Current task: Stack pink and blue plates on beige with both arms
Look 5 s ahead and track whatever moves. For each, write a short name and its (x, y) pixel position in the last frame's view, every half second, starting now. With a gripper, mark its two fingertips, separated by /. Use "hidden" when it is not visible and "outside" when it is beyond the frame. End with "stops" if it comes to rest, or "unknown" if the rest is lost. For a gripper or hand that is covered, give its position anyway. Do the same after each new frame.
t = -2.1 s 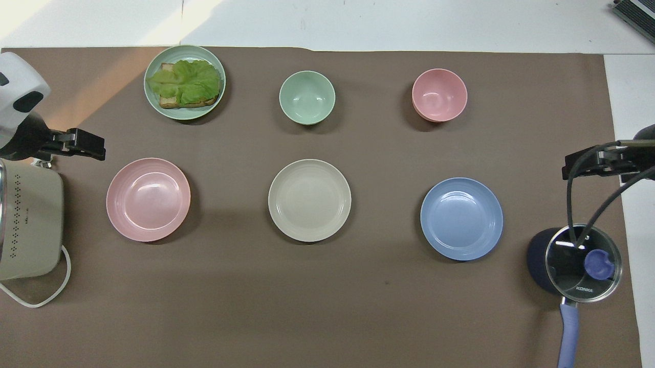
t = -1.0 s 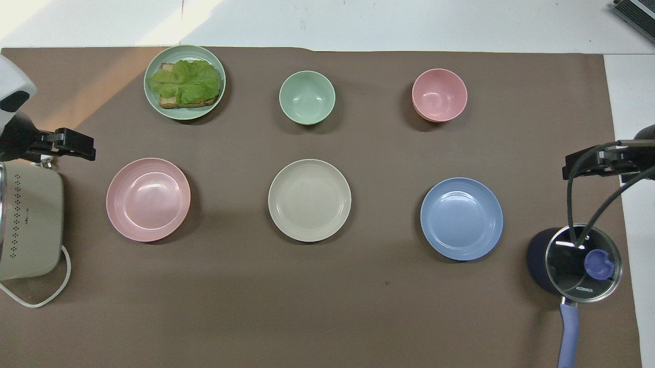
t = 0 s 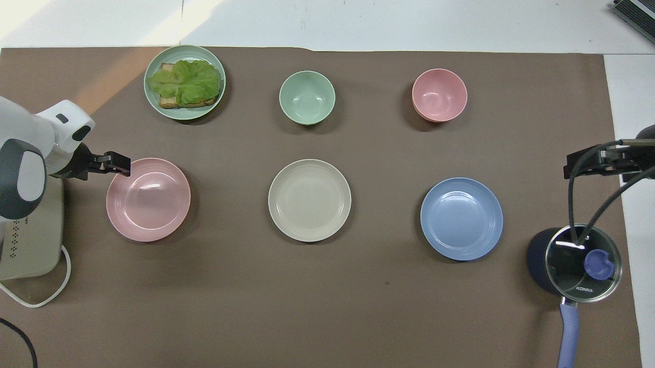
pink plate: (148, 199) (148, 199) (148, 199) (151, 198) (156, 180) (165, 175) (229, 170) (295, 184) (306, 192) (309, 197) (310, 198)
robot's left gripper: (125, 171)/(85, 175) (132, 178)/(94, 182) (145, 184)/(110, 188) (129, 185)/(117, 186) (121, 187)/(121, 187) (118, 184)/(118, 184) (196, 187)/(196, 187) (265, 201)/(265, 201) (270, 202)/(267, 203) (279, 193)/(249, 205) (212, 157)/(173, 175)

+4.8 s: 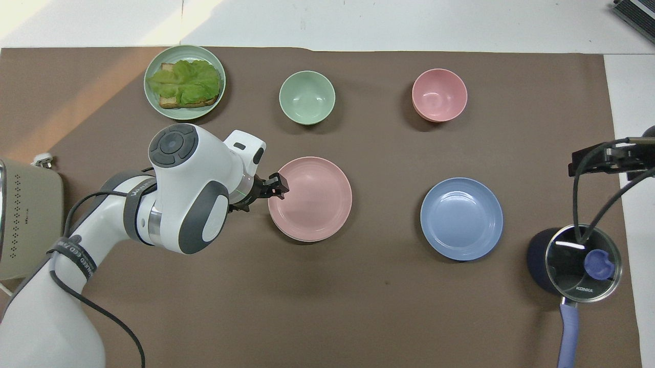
blue plate: (462, 219) (462, 219) (462, 219) (462, 219) (462, 219) (462, 219) (458, 207) (418, 196) (368, 192) (331, 195) (318, 199)
robot's left gripper: (251, 174)/(215, 191) (155, 149)/(110, 162) (98, 149)/(45, 151) (77, 157)/(19, 157) (77, 157)/(19, 157) (77, 157)/(19, 157) (77, 157)/(19, 157) (75, 157)/(17, 157) (74, 157)/(16, 157) (72, 157)/(14, 157) (64, 157)/(6, 158)
robot's right gripper: (625, 167)/(571, 163) (579, 180)/(535, 177) (536, 210)/(501, 207) (523, 221)/(491, 218) (511, 228)/(486, 225) (498, 225)/(495, 225) (497, 208)/(495, 208) (427, 199)/(425, 199) (381, 199)/(379, 199) (362, 204)/(360, 204) (359, 205)/(358, 205)

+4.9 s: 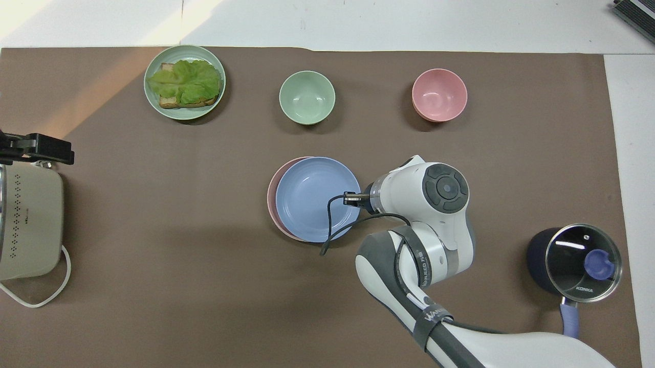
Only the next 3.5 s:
robot's right gripper: (359, 205)/(358, 205) (358, 204)/(356, 204) (359, 206)/(348, 204) (378, 195)/(342, 190) (480, 180)/(439, 171) (588, 180)/(535, 170) (616, 173)/(558, 164) (609, 168)/(552, 160)

